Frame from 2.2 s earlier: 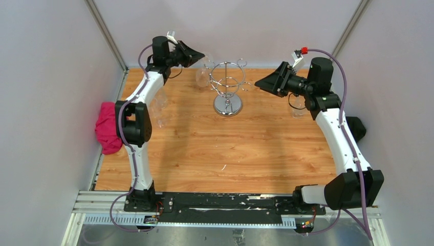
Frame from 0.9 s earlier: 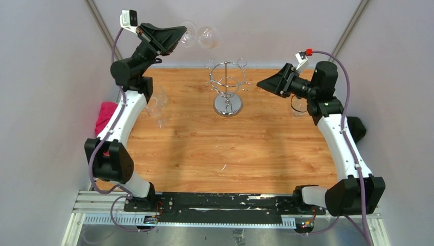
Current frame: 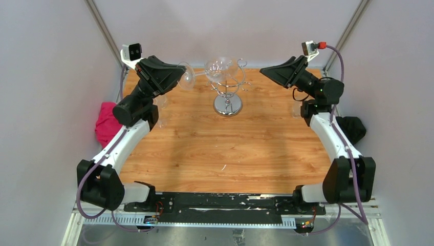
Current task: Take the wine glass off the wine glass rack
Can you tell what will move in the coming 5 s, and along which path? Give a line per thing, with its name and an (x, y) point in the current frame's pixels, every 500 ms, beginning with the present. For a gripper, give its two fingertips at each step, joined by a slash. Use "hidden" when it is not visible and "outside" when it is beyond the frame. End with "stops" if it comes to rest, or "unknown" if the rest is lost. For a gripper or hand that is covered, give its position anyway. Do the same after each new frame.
clear wine glass: (210, 72) (210, 73) (210, 73) (210, 73) (210, 74) (211, 76) (213, 76) (214, 76) (214, 78) (216, 78) (220, 81)
robot's left gripper: (185, 67)/(183, 67) (184, 68)/(182, 69) (185, 69)/(183, 69) (185, 69)/(183, 70) (185, 69)/(183, 70) (184, 71)/(182, 72) (182, 69)/(180, 69) (181, 68)/(179, 69) (189, 68)/(176, 74) (193, 67)/(178, 75) (182, 51)/(179, 58)
robot's right gripper: (263, 69)/(261, 69) (263, 73)/(256, 71) (250, 74)/(242, 72) (243, 72)/(235, 69) (231, 76)/(222, 73) (226, 79)/(218, 75) (229, 79)/(226, 77) (230, 78)/(227, 76) (230, 81)/(227, 79) (232, 84)/(230, 83) (236, 88)/(234, 86)

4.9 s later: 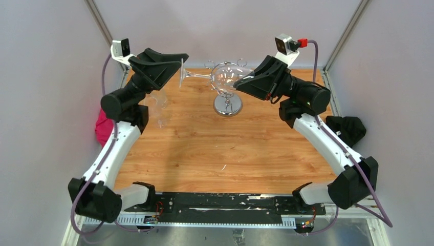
clear wine glass: (220, 77) (221, 90) (226, 101) (237, 99) (244, 88) (252, 74) (263, 65) (281, 63) (286, 64) (291, 65) (293, 64)
robot's left gripper: (188, 55)/(181, 61) (172, 59)/(180, 62) (169, 68)/(179, 68) (171, 71)/(182, 69) (166, 72)/(179, 70) (160, 65)/(175, 63) (157, 67)/(173, 64) (157, 70)/(175, 66) (158, 71)/(177, 67) stops
robot's right gripper: (236, 87)/(233, 85) (231, 97)/(230, 95) (239, 107)/(239, 105) (249, 109)/(250, 106) (249, 100)/(251, 98) (252, 81)/(255, 80) (265, 69)/(268, 68) (278, 64)/(281, 64) (288, 67)/(290, 67) (289, 65)/(292, 65) (290, 61)/(293, 61)

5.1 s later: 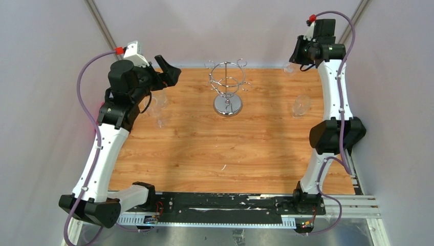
clear wine glass: (293, 64) (287, 72) (280, 79) (276, 85) (276, 93) (274, 105) (272, 114) (269, 117) (264, 119) (260, 124) (260, 128)
robot's right gripper: (291, 60)/(293, 61) (285, 64)/(288, 65) (280, 73)/(283, 73) (272, 80)/(275, 80) (273, 88)/(275, 88) (269, 99)/(271, 99) (267, 107)/(270, 107) (265, 111)/(267, 110) (259, 113)/(261, 112) (254, 119)/(256, 118) (254, 125)/(256, 124)

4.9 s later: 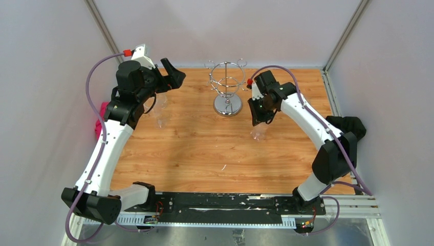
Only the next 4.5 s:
robot's right gripper: (254, 124)/(256, 124) (255, 127)/(257, 126) (254, 127)/(256, 127) (255, 127)/(257, 127) (255, 125)/(260, 124) (254, 124)/(261, 122) (257, 114)/(268, 111) (278, 98)/(294, 96) (289, 96)/(307, 95) (289, 95)/(307, 95)

